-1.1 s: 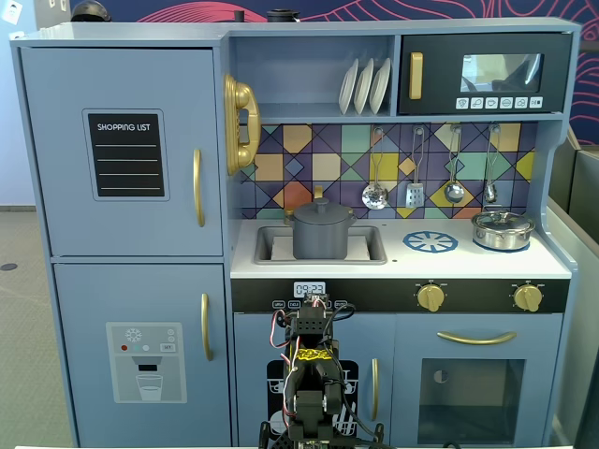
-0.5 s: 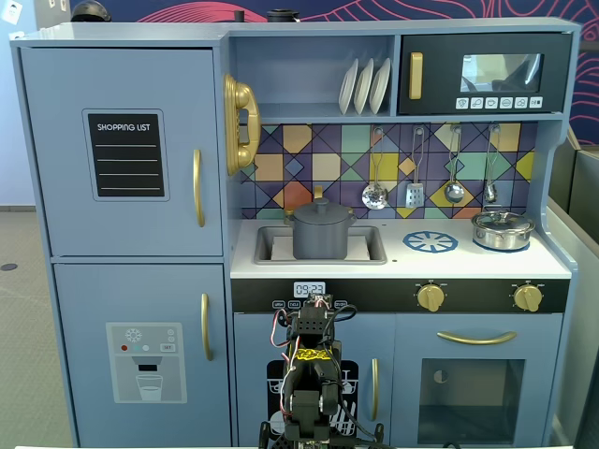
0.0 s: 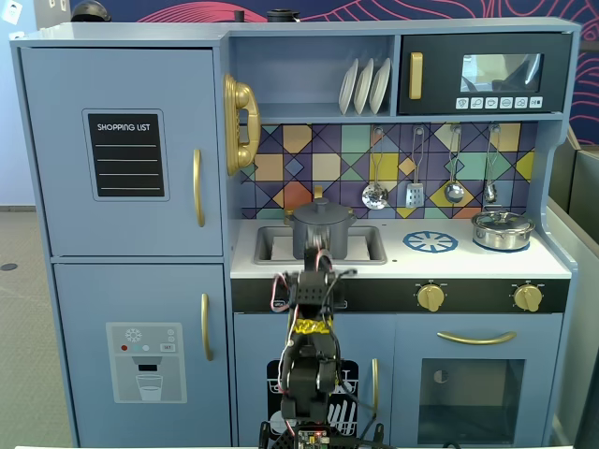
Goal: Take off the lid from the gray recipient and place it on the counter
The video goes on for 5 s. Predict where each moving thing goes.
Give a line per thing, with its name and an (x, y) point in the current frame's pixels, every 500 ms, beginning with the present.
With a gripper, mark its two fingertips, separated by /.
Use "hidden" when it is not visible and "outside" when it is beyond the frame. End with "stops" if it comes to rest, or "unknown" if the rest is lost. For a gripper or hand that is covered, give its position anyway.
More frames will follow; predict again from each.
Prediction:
gray pot lid: (321, 211) (321, 211) (321, 211) (321, 211) (321, 211) (321, 206) (342, 202) (397, 213) (412, 228) (417, 245) (419, 252)
black robot gripper: (319, 273)/(314, 273) (325, 214)/(310, 214) (328, 205)/(311, 205) (330, 204)/(314, 204) (329, 204)/(316, 204) (325, 197)/(316, 197) (346, 194)/(337, 193) (400, 205)/(391, 204) (416, 222)/(406, 220) (422, 239)/(412, 237) (414, 242)/(404, 240)

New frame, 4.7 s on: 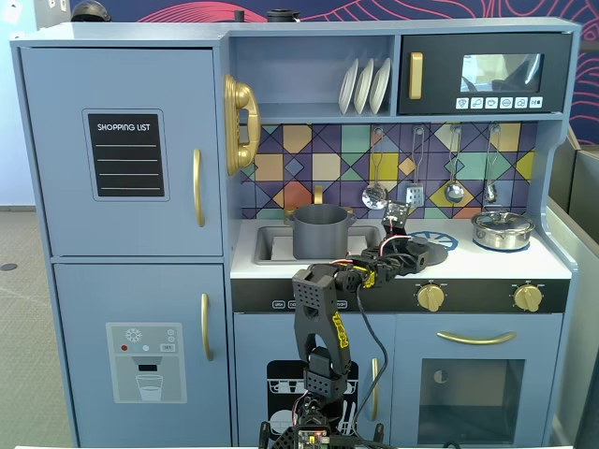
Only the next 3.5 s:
black robot gripper: (424, 246)/(415, 243) (408, 240)/(397, 237) (392, 234)/(380, 232) (357, 251)/(346, 250) (319, 300)/(312, 300) (311, 322)/(307, 322) (313, 326)/(309, 326) (314, 326)/(311, 326)

